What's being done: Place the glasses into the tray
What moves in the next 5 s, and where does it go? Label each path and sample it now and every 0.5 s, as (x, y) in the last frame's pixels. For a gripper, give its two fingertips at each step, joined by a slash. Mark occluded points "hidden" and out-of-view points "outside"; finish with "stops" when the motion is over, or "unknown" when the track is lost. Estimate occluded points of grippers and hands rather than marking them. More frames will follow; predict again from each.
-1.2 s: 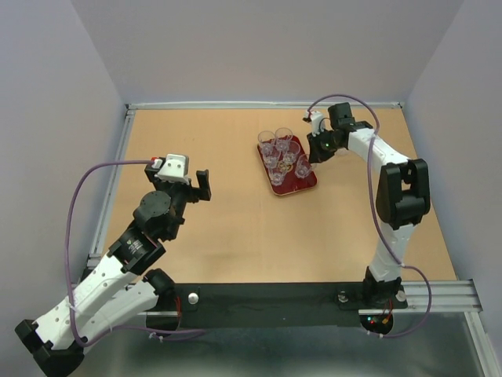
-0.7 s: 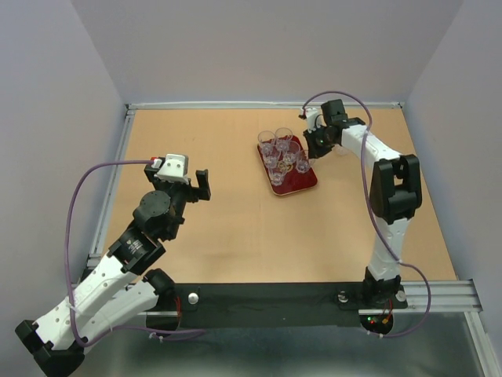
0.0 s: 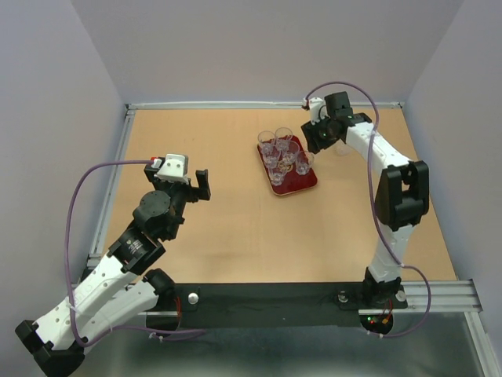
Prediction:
clear drinking glass: (346, 143) (346, 143) (345, 144) (340, 152) (334, 159) (313, 180) (302, 181) (300, 178) stops
robot's left gripper: (175, 165)/(206, 169) (174, 165)/(205, 169) (175, 165)/(206, 169) (175, 164)/(206, 169) (175, 164)/(207, 169) (175, 164)/(207, 169) (176, 165)/(207, 169) (176, 165)/(207, 169) (175, 164)/(206, 169) (175, 165)/(206, 169) (153, 163)/(183, 159)
robot's right gripper: (309, 151)/(320, 143) (344, 134)/(357, 132) (352, 137)/(363, 139) (356, 142)/(356, 142) (345, 148)/(345, 148) (312, 176)/(312, 176) (306, 175)/(307, 174) (306, 170)/(306, 170) (296, 175)/(312, 167) (335, 155)/(361, 147) (383, 155)/(413, 164)

